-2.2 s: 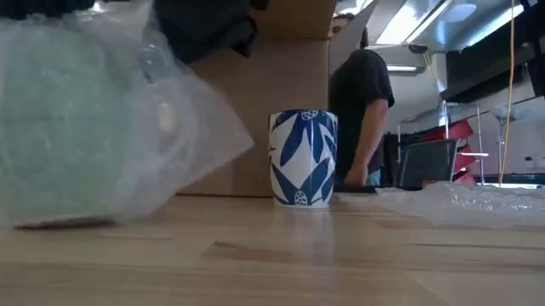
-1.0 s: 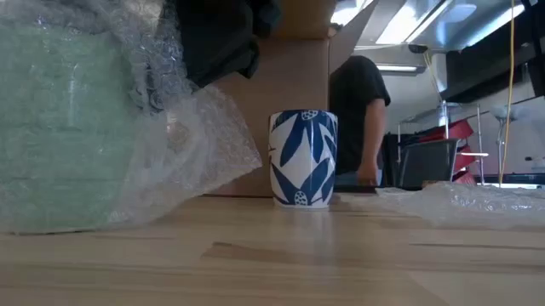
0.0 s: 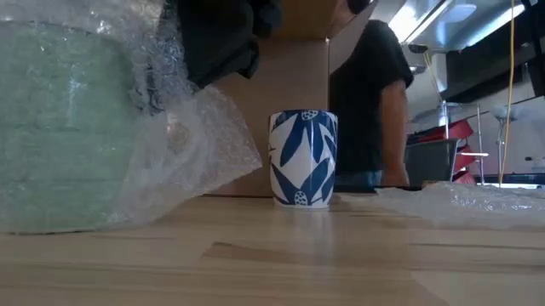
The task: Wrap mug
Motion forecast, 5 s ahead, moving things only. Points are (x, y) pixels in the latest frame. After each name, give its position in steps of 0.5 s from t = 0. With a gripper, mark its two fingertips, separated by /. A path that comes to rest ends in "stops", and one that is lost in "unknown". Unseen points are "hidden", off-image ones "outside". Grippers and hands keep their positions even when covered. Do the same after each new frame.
left gripper: (47, 47)/(55, 47) (44, 45)/(52, 45) (41, 44)/(49, 44) (42, 45)/(50, 45) (44, 49)/(53, 49) (44, 49)/(53, 49) (43, 48)/(51, 48) (37, 36)/(45, 36) (54, 41)/(62, 41) (78, 46)/(90, 46) (81, 41)/(98, 41)
right gripper: (146, 110)/(156, 112) (152, 112)/(162, 114) (158, 114)/(167, 116) (161, 105)/(174, 106) (163, 55)/(187, 55) outside (131, 54)/(179, 66) (93, 38)/(166, 56) (105, 71)/(171, 75) (115, 104)/(172, 101) (109, 101)/(165, 100)

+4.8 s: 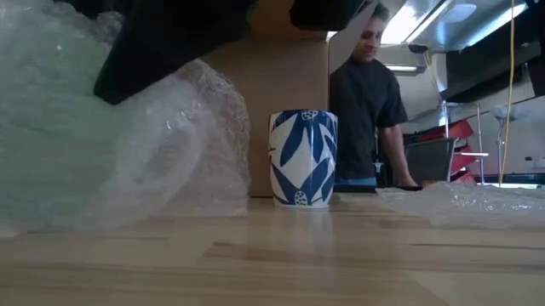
green mug in bubble wrap: (90, 128) (95, 126) (97, 126) (97, 126) (91, 124) (93, 117) (96, 112) (97, 112) (99, 117) stops
left gripper: (81, 41)/(98, 41) outside outside outside (89, 21)/(118, 41) (148, 36)/(174, 44) (182, 44)/(212, 48) (158, 38)/(198, 51) (175, 53)/(194, 58) (175, 53)/(192, 56) (166, 47)/(186, 51)
right gripper: (104, 99)/(162, 99) (118, 104)/(170, 102) (121, 105)/(173, 103) (120, 105)/(172, 103) (119, 102)/(171, 101) (103, 48)/(161, 55) (92, 7)/(153, 21) outside outside outside outside

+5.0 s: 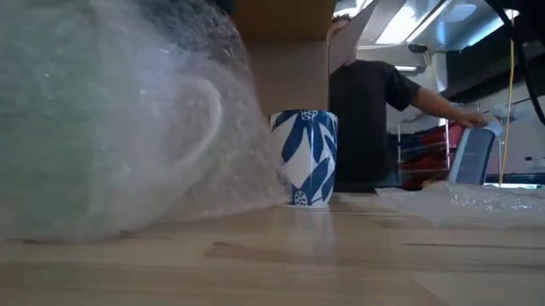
green mug in bubble wrap: (100, 119) (100, 119) (104, 124) (111, 124) (112, 123) (114, 121) (115, 123) (116, 125) (120, 127) (129, 102) (119, 13)
left gripper: (166, 47)/(186, 51) outside (123, 55)/(175, 72) (128, 47)/(183, 68) (124, 39)/(187, 58) (120, 31)/(191, 49) (109, 55)/(177, 65) (97, 86)/(159, 88) (90, 115)/(145, 110) (102, 131)/(145, 123) outside

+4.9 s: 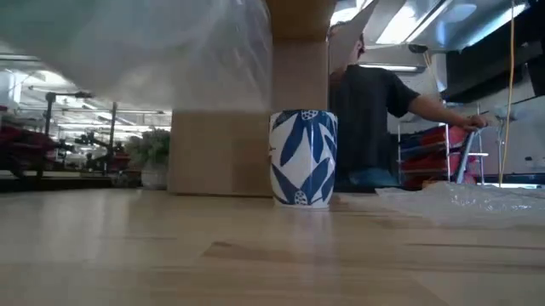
right gripper: outside outside outside outside outside outside outside outside outside (445, 162)/(456, 151) (459, 188)/(465, 185)

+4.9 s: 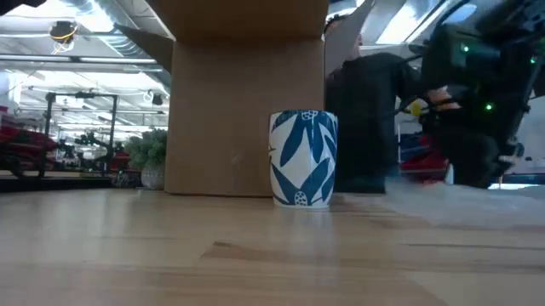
clear bubble wrap sheet: (467, 203) (453, 177) (448, 189) (451, 198) (453, 206) (454, 205) (455, 205) (451, 178) (450, 151) (439, 139) (428, 127)
right gripper: (464, 196)/(471, 192) (439, 157)/(444, 155) (439, 158)/(446, 158) (448, 176)/(455, 174) (455, 191)/(462, 188) (458, 194)/(464, 191) (460, 197)/(467, 195) (432, 153)/(438, 150) (442, 89)/(449, 87) outside outside

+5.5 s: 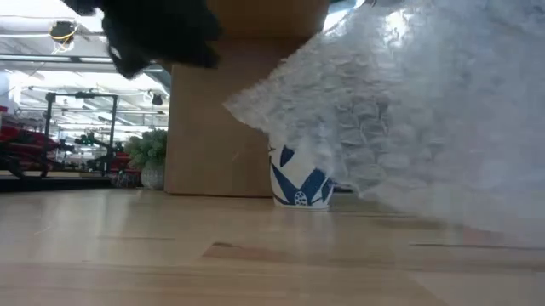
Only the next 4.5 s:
clear bubble wrap sheet: (417, 115) (411, 123) (404, 132) (390, 159) (375, 187) (370, 187) (298, 166) (272, 208) (275, 222) (277, 234)
left gripper: (215, 61)/(129, 75) (267, 56)/(193, 71) (320, 51)/(257, 66) (298, 71)/(263, 78) (276, 90)/(269, 90) (270, 106)/(264, 105) (107, 92)/(102, 88) outside outside outside
right gripper: outside outside (482, 24)/(494, 30) (408, 51)/(412, 49) (334, 78)/(330, 68) (328, 95)/(322, 85) (536, 92)/(540, 88) outside outside outside

